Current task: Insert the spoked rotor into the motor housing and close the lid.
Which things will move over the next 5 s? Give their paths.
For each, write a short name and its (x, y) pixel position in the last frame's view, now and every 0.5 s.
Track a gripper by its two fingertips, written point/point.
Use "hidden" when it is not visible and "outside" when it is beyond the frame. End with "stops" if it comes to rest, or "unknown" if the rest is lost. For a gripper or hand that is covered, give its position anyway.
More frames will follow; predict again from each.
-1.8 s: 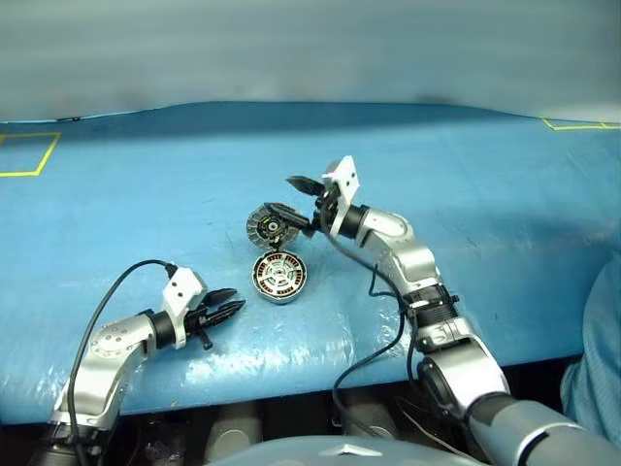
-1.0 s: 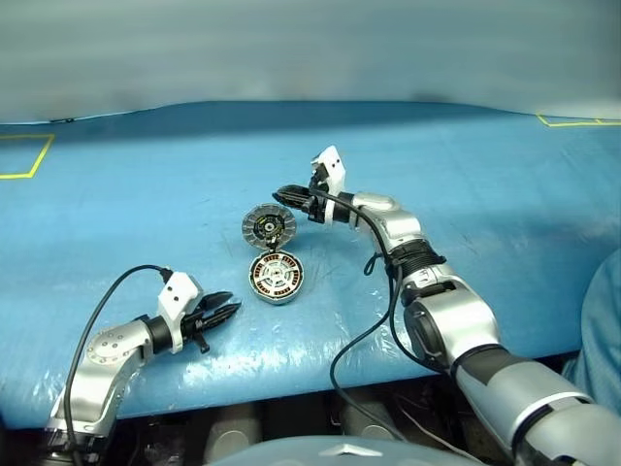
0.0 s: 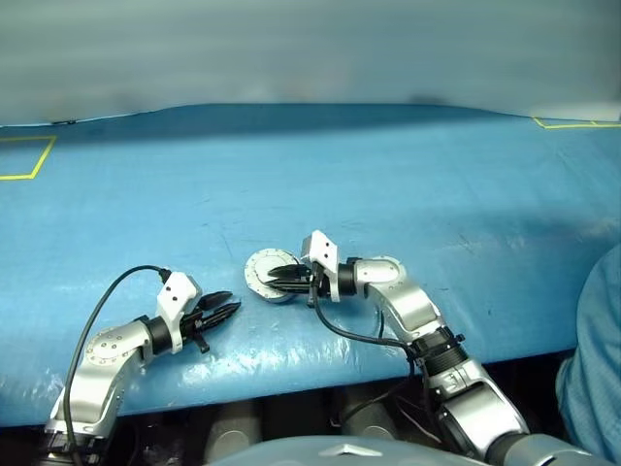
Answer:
left gripper: (233, 292)/(242, 303) (234, 290)/(243, 300) (233, 289)/(242, 300) (232, 291)/(241, 301) (232, 292)/(241, 302) (232, 292)/(241, 302) (233, 293)/(242, 303) (234, 293)/(243, 304) (236, 293)/(245, 303) (237, 279)/(243, 283) (249, 270)/(252, 271)
right gripper: (265, 283)/(267, 273) (263, 261)/(275, 239) (258, 278)/(278, 239) (260, 281)/(277, 246) (262, 285)/(276, 254) (264, 286)/(276, 255) stops

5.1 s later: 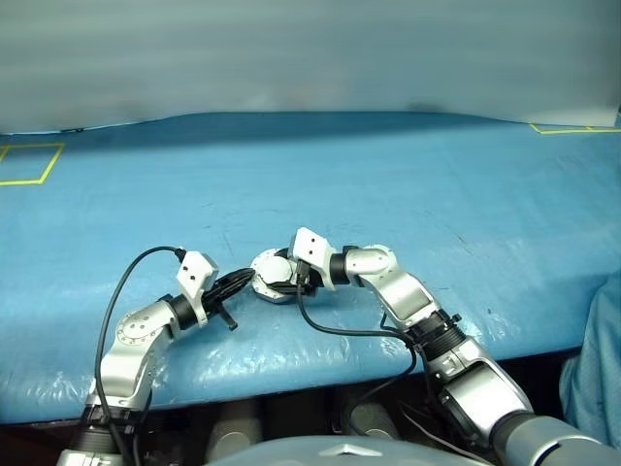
round silver motor lid: (278, 272) (278, 271) (281, 273) (283, 275) (283, 275) (281, 274) (282, 266) (284, 235) (276, 226) (266, 234) (255, 243)
round silver motor housing: (278, 278) (279, 278) (282, 279) (283, 281) (283, 281) (282, 280) (283, 272) (285, 241) (278, 232) (268, 239) (257, 247)
left gripper: (252, 269)/(255, 271) (257, 268)/(260, 270) (260, 267)/(263, 269) (262, 266)/(265, 269) (262, 266)/(265, 269) (260, 265)/(263, 268) (262, 260)/(266, 263) (261, 250)/(270, 253) (262, 254)/(264, 249) (259, 251)/(262, 238) (256, 248)/(260, 226)
right gripper: (267, 285)/(275, 253) (268, 284)/(277, 253) (276, 272)/(291, 245) (290, 265)/(308, 249) (292, 281)/(299, 284) (297, 277)/(301, 287) (301, 265)/(304, 275) (307, 230)/(310, 243) (301, 222)/(305, 236) (291, 228)/(296, 242) (280, 235)/(286, 249)

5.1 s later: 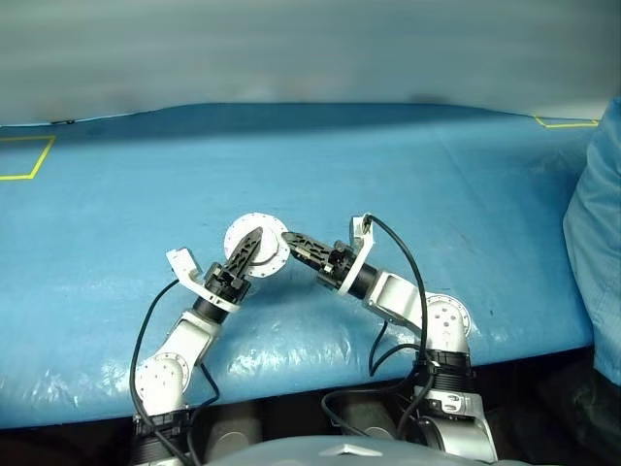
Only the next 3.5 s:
round silver motor lid: (257, 245) (211, 213) (140, 231) (103, 256) (95, 264) (87, 272) stops
round silver motor housing: (259, 249) (214, 217) (145, 235) (108, 260) (100, 268) (93, 276) stops
left gripper: (257, 249)/(261, 227) (215, 216)/(211, 195) (150, 229)/(140, 213) (123, 238)/(119, 229) (133, 218)/(150, 218) (143, 197)/(182, 208) (184, 211)/(224, 233) (195, 222)/(232, 247)
right gripper: (281, 233)/(288, 249) (298, 218)/(304, 229) (295, 218)/(301, 230) (296, 222)/(304, 231) (302, 227)/(315, 226) (307, 232)/(326, 221) (322, 244)/(342, 224) (332, 249)/(352, 228)

